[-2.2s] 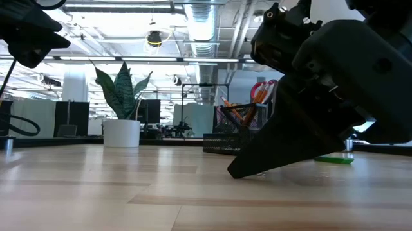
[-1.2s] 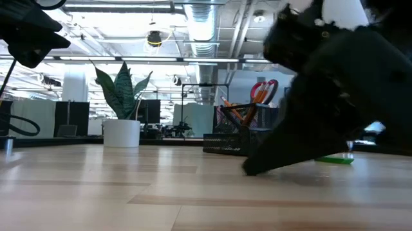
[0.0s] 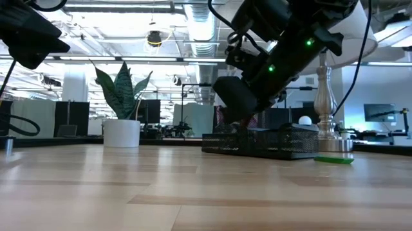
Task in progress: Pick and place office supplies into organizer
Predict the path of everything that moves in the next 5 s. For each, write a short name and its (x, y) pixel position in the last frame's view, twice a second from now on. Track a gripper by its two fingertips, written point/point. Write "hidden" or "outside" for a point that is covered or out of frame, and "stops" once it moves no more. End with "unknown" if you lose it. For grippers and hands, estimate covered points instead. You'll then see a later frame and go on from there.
robot's right gripper: (225, 122)/(229, 121) (220, 121)/(230, 119) (203, 73)/(209, 75) (342, 89)/(345, 91) (362, 132)/(364, 131) (339, 160)/(349, 153) (328, 149)/(343, 146) (333, 162)/(345, 161) (328, 163)/(339, 162) (335, 157)/(337, 157) (323, 139)/(325, 139)

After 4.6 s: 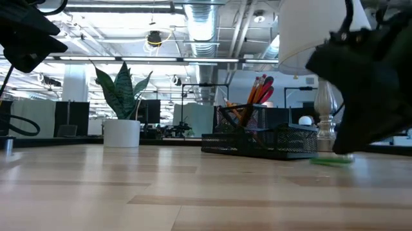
green eraser: (331, 161) (333, 163) (333, 163) (332, 163) (332, 163) (327, 162) (298, 144) (249, 107) (238, 115) (237, 124) (236, 141)
robot's right gripper: (333, 153)/(336, 153) (321, 139)/(324, 139) (334, 158)/(346, 155) (329, 171)/(344, 167) (336, 175)/(347, 173) (327, 164)/(333, 163) (300, 148)/(307, 148) (244, 98)/(251, 98) (229, 112)/(236, 111) (231, 123)/(237, 122) (225, 124)/(239, 122)

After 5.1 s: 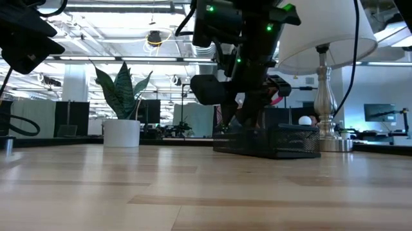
robot's left gripper: (63, 50)/(55, 35) (63, 50)/(55, 35) (63, 51)/(55, 37) (71, 49)/(65, 36) (74, 48)/(69, 35) (74, 48)/(69, 35) (69, 50)/(63, 36) (61, 52)/(53, 36) (24, 55)/(5, 35) stops
robot's right gripper: (225, 124)/(239, 122) (218, 118)/(228, 118) (256, 46)/(266, 50) outside outside outside outside outside outside outside outside

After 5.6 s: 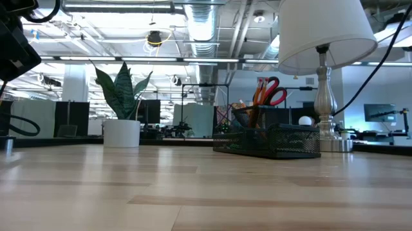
roll of masking tape: hidden hidden hidden hidden hidden hidden hidden hidden (389, 131) (356, 127) (302, 120)
robot's right gripper: outside outside outside outside outside outside outside outside outside (334, 134)/(349, 128) (281, 113)/(293, 109)

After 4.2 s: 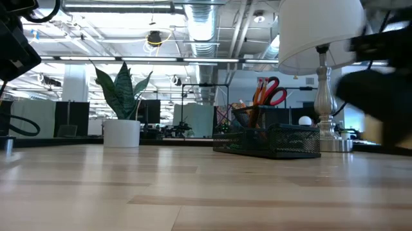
roll of masking tape: (389, 131) (335, 124) (281, 117) (273, 119) (275, 125) (273, 132) (273, 138) (275, 144) (277, 148) stops
robot's left gripper: (23, 56)/(4, 35) (23, 56)/(5, 35) (23, 56)/(5, 35) (23, 56)/(5, 35) (23, 56)/(5, 35) (23, 55)/(5, 35) (23, 56)/(5, 35) (23, 56)/(4, 35) (23, 55)/(5, 35) (23, 58)/(5, 39) (45, 46)/(31, 29)
robot's right gripper: (395, 150)/outside (302, 113)/(316, 109) (264, 119)/(275, 116) (264, 122)/(281, 117) (257, 130)/(280, 123) (256, 137)/(281, 130) (255, 139)/(287, 129) (254, 140)/(287, 128) (260, 95)/(297, 85) outside/(326, 10) outside

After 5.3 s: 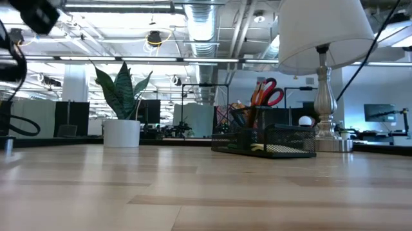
table lamp with white shade: (327, 65) (327, 65) (327, 65) (319, 65) stops
robot's left gripper: outside outside outside (56, 0)/outside (55, 14)/outside (55, 22)/(34, 7) stops
robot's right gripper: outside outside/(382, 15) (408, 5)/(373, 41) outside/(373, 49) outside/(374, 52) outside/(384, 72) outside/(400, 91) outside/(408, 98) stops

